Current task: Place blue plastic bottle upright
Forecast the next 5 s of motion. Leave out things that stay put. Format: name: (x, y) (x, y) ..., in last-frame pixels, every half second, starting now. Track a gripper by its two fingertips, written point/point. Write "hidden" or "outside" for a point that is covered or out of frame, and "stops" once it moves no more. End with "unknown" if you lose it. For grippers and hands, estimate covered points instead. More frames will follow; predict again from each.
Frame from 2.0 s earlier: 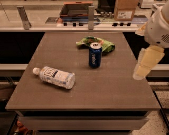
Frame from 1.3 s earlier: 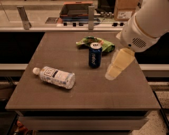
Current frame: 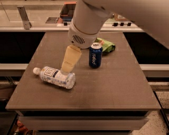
robot gripper: (64, 73)/(84, 36) (59, 76)/(79, 42) (52, 79)/(73, 46) (46, 81)/(68, 49) (40, 83)/(64, 50) (39, 81)/(61, 49) (40, 82)/(61, 52) (43, 86)/(64, 57) (46, 86)/(61, 64) (48, 83)/(57, 68) (47, 81)/(54, 68)

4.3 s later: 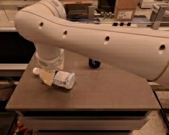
clear plastic bottle with blue-white label: (55, 78) (55, 77) (54, 76) (54, 75) (53, 75) (54, 69) (52, 60) (48, 53) (44, 51) (39, 52) (35, 56)
robot gripper: (49, 84)/(58, 69) (47, 82)/(55, 68) (47, 80)/(54, 68) (47, 80)/(54, 67) (47, 79)/(53, 66) (49, 74)/(54, 61) (49, 66)/(53, 52) (46, 59)/(51, 46) (43, 57)/(48, 44) (39, 58)/(44, 44) (34, 63)/(41, 48)

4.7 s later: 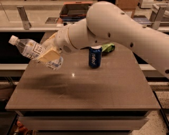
clear plastic bottle with blue-white label: (38, 53) (34, 58) (32, 58) (32, 57) (34, 57) (36, 58) (38, 60) (39, 60) (40, 60) (40, 60) (41, 59)
robot gripper: (37, 60)/(43, 45) (33, 65)/(40, 50) (32, 66)/(39, 51) (33, 65)/(40, 51) (34, 65)/(41, 52) (36, 66)/(42, 54) (38, 67)/(44, 56) (38, 68)/(45, 57) (39, 69)/(46, 58) stops

